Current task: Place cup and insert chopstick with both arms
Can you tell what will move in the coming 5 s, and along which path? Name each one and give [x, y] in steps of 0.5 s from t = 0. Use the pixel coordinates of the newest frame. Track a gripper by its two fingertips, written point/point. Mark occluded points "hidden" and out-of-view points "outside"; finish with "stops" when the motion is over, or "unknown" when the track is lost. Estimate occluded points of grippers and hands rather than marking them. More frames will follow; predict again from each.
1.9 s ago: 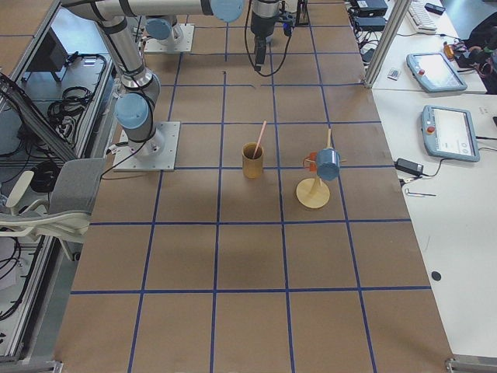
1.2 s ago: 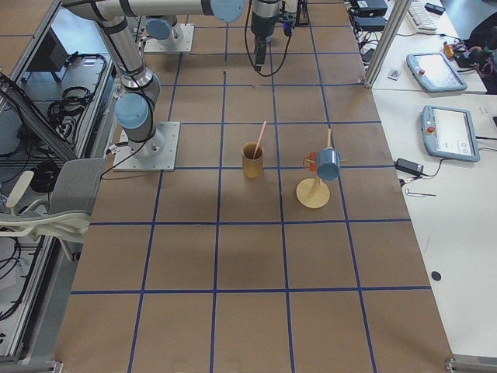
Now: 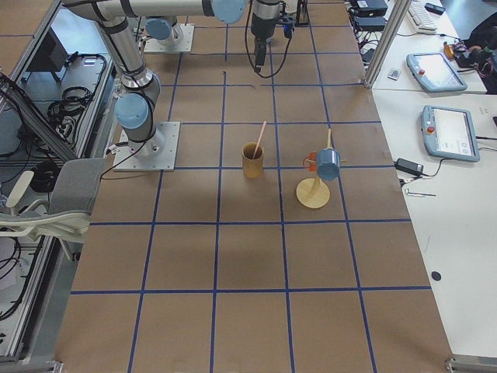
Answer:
pink chopstick: [258, 145] [258, 145] [258, 145] [258, 145] [258, 145] [257, 145] [257, 147] [255, 147] [253, 146] [244, 136] [244, 126]
tan wooden cup: [252, 160] [252, 160] [252, 160] [252, 160] [252, 160] [252, 160] [252, 160] [251, 160] [250, 159] [235, 151] [229, 148]
left gripper: [258, 72]/[258, 68] [258, 76]/[258, 72] [258, 97]/[258, 92] [258, 116]/[258, 111] [259, 128]/[260, 123] [260, 135]/[261, 131] [261, 132]/[262, 129] [262, 129]/[262, 127] [262, 127]/[262, 125] [262, 123]/[262, 120] [265, 113]/[266, 110]
right gripper: outside outside outside outside outside [268, 24]/[268, 21] [269, 23]/[269, 20] [269, 30]/[269, 27] [268, 42]/[268, 39] [267, 56]/[267, 53] outside

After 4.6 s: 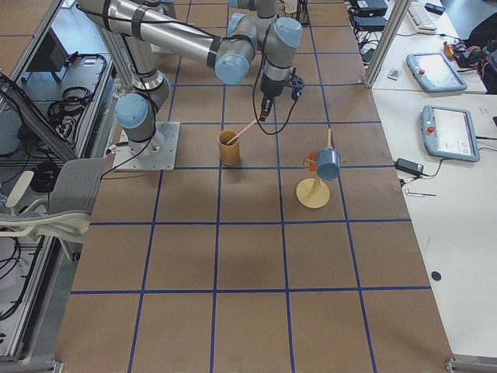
pink chopstick: [241, 133] [244, 123] [248, 114] [265, 96] [277, 70] [286, 45] [282, 33] [279, 36] [279, 39] [279, 43] [278, 48]
left gripper: [262, 121]/[262, 119] [266, 110]/[267, 107] [270, 98]/[271, 96] [285, 77]/[285, 75] [292, 49]/[291, 47] [296, 21]/[294, 20] [289, 12]/[287, 10] [285, 17]/[283, 15] [285, 20]/[283, 19] [285, 24]/[283, 22] [285, 26]/[284, 24]

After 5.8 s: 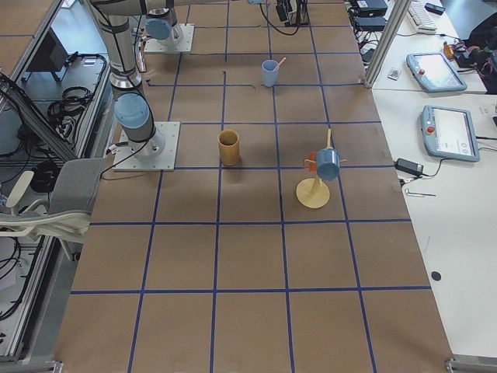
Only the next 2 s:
left gripper: [283, 21]/[290, 19] [282, 36]/[287, 33] [282, 51]/[284, 47] [278, 59]/[280, 55] [273, 64]/[275, 60]

